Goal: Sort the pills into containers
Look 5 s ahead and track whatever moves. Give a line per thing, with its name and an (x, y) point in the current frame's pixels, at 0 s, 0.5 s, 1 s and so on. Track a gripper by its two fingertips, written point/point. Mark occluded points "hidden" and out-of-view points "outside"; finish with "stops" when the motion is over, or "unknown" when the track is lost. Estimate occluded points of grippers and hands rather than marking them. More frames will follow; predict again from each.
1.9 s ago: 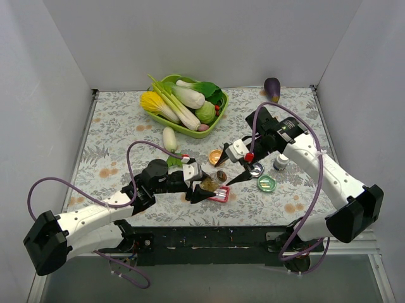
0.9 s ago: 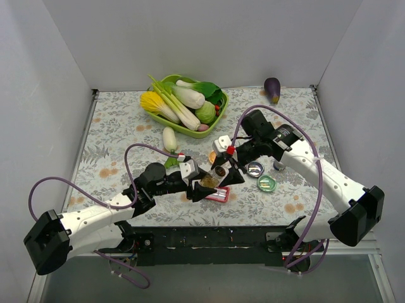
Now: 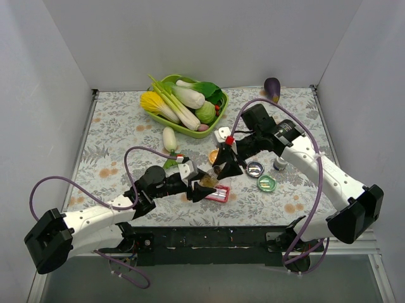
clear bottle of yellow pills: (211, 177) (210, 171) (210, 179) (210, 187) (206, 180) (208, 179) (210, 185) (209, 187) (209, 175) (208, 168) (208, 174)
robot's left gripper: (212, 176)/(216, 188) (209, 159)/(217, 168) (211, 182)/(214, 194) (212, 190)/(214, 202) (207, 179)/(212, 189) (207, 172)/(213, 181) (211, 189)/(213, 200) (212, 191)/(213, 203) (208, 171)/(215, 180) (207, 171)/(213, 181) (209, 176)/(214, 187)
robot's right gripper: (216, 178)/(212, 168) (214, 162)/(218, 151) (227, 178)/(216, 154) (219, 189)/(211, 179) (211, 175)/(210, 167) (220, 161)/(217, 142) (224, 190)/(210, 171) (218, 190)/(211, 180) (212, 168)/(214, 160) (221, 174)/(214, 153) (213, 178)/(209, 167)

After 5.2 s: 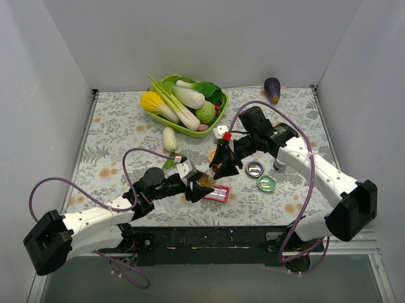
clear bottle of yellow pills: (208, 177) (233, 157) (261, 139) (281, 135) (284, 138) stops
robot's left gripper: (209, 176)/(214, 188) (203, 167)/(214, 188) (189, 173)/(205, 186) (184, 183)/(201, 187) (184, 184)/(200, 186) (188, 199)/(195, 198) (198, 200)/(203, 199) (201, 199)/(205, 198) (197, 199)/(202, 198) (178, 193)/(193, 190) (173, 182)/(192, 181)
robot's right gripper: (212, 177)/(209, 168) (221, 169)/(220, 160) (266, 132)/(272, 125) (279, 134)/(285, 129) (275, 137)/(288, 126) (231, 161)/(232, 159) (224, 173)/(224, 172) (220, 181)/(220, 181) (220, 192)/(220, 192) (211, 194)/(211, 194) (211, 187)/(210, 182)

